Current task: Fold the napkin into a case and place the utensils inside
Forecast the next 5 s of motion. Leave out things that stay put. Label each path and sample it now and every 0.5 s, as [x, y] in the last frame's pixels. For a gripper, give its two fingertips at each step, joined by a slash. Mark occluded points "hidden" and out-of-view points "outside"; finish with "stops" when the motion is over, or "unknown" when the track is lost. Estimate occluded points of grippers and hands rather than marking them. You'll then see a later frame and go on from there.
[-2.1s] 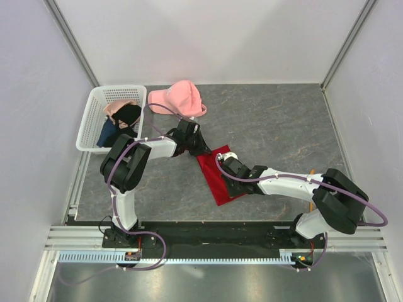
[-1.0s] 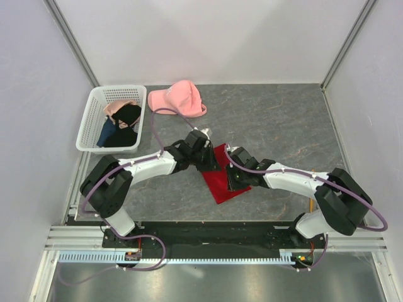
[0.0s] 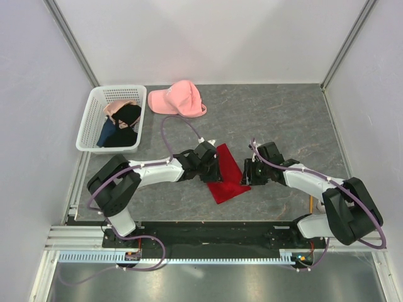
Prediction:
red cloth napkin: [223, 174] [216, 177] stops
robot's left gripper: [222, 181]/[223, 181] [221, 186]/[226, 187] [221, 190]/[229, 193] [227, 195]/[235, 199] [227, 199]/[228, 200] [225, 199]/[225, 199] [222, 200]/[229, 204] [223, 206]/[230, 211] [222, 205]/[222, 205] [222, 202]/[222, 202] [222, 202]/[222, 202]
robot's right gripper: [240, 184]/[246, 183] [231, 192]/[232, 192] [238, 178]/[252, 183] [249, 179]/[264, 185] [240, 177]/[255, 183] [228, 178]/[238, 183] [231, 177]/[241, 183] [232, 179]/[242, 185] [229, 181]/[239, 187] [223, 184]/[231, 190] [222, 175]/[228, 181]

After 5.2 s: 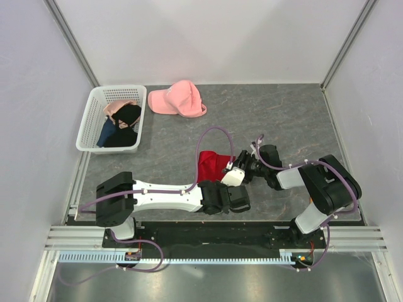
robot's left gripper: [222, 202]/[222, 202] [222, 203]/[224, 205] [216, 161]/[216, 161] [213, 158]/[213, 158] [216, 163]/[216, 163] [217, 162]/[217, 162] [213, 160]/[213, 160] [211, 168]/[211, 168] [213, 168]/[213, 168] [205, 169]/[206, 168] [207, 171]/[207, 171]
robot's right gripper: [223, 171]/[229, 176] [231, 170]/[231, 170] [231, 168]/[231, 168] [232, 169]/[232, 169] [230, 168]/[230, 168] [218, 164]/[218, 164] [220, 165]/[220, 165] [218, 164]/[218, 164] stops

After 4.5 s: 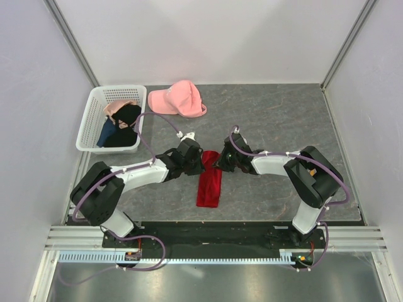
red cloth napkin: [210, 179] [215, 177] [217, 177] [215, 177] [216, 177] [216, 178] [216, 179] [216, 181] [217, 183] stops
robot's left gripper: [204, 169]/[204, 169] [208, 171]/[208, 171] [210, 173]/[210, 173] [207, 175]/[210, 175] [207, 174]/[213, 173] [210, 175]/[212, 175] [210, 177]/[211, 176] [210, 178]/[211, 178] [212, 180]/[213, 180] [211, 181]/[215, 181] [209, 163]/[211, 163]
robot's right gripper: [213, 166]/[213, 166] [215, 163]/[215, 163] [214, 165]/[214, 165] [212, 163]/[212, 163] [212, 163]/[212, 163] [212, 160]/[220, 163] [218, 158]/[230, 163] [215, 157]/[223, 161] [214, 158]/[218, 160] [217, 159]/[217, 159] [223, 158]/[223, 158]

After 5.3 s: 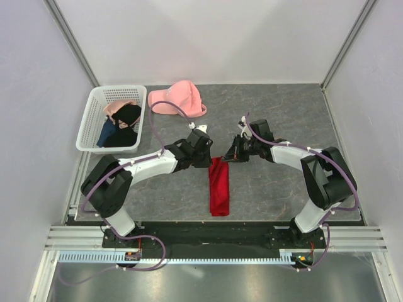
robot's left gripper: [211, 163]/[212, 163] [210, 181]/[210, 181] [218, 195]/[218, 195] [211, 166]/[214, 166] [208, 163]/[212, 164] [211, 162]/[214, 163] stops
robot's right gripper: [223, 160]/[223, 160] [223, 156]/[223, 156] [223, 155]/[223, 155] [223, 155]/[223, 155] [223, 156]/[223, 156] [223, 156]/[223, 156] [222, 157]/[222, 157] [220, 159]/[220, 159] [215, 166]/[215, 166] [214, 164]/[214, 164] [214, 159]/[214, 159]

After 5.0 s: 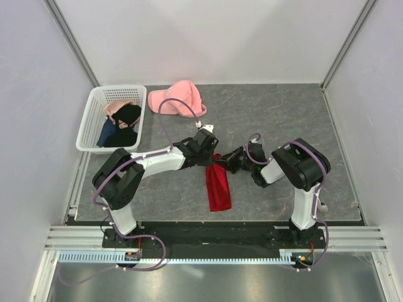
robot's left gripper: [212, 162]/[212, 162] [211, 162]/[211, 162] [210, 163]/[210, 163] [209, 162]/[209, 162] [207, 160]/[207, 160] [198, 160]/[203, 159] [198, 159]/[201, 159] [196, 158]/[196, 158] [197, 159]/[197, 159] stops
robot's right gripper: [214, 159]/[214, 159] [213, 160]/[215, 163] [215, 166]/[215, 166] [207, 163]/[207, 163] [205, 160]/[205, 160] [202, 160]/[202, 160] [203, 162]/[203, 162] [196, 160]/[196, 160] [201, 158]/[201, 158] [198, 162]/[198, 162] [203, 162]/[203, 162]

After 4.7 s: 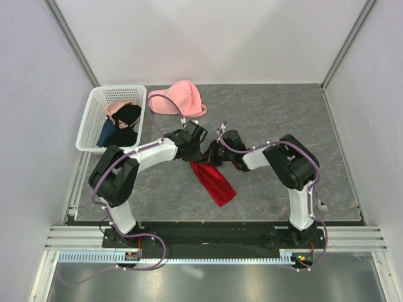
robot's left gripper: [198, 159]/[198, 159] [196, 157]/[200, 156] [190, 172]/[192, 172] [196, 182]/[196, 182] [200, 182]/[200, 181] [201, 183]/[201, 183] [205, 185]/[205, 185] [206, 185]/[206, 185] [198, 178]/[198, 178] [200, 164]/[200, 164] [200, 171]/[200, 171]
robot's right gripper: [198, 162]/[198, 162] [206, 162]/[206, 162] [208, 174]/[216, 170] [211, 184]/[217, 179] [211, 185]/[217, 179] [215, 182]/[216, 182] [214, 182]/[214, 182] [209, 184]/[209, 184] [210, 187]/[211, 186] [207, 185]/[212, 182] [213, 189]/[216, 187]

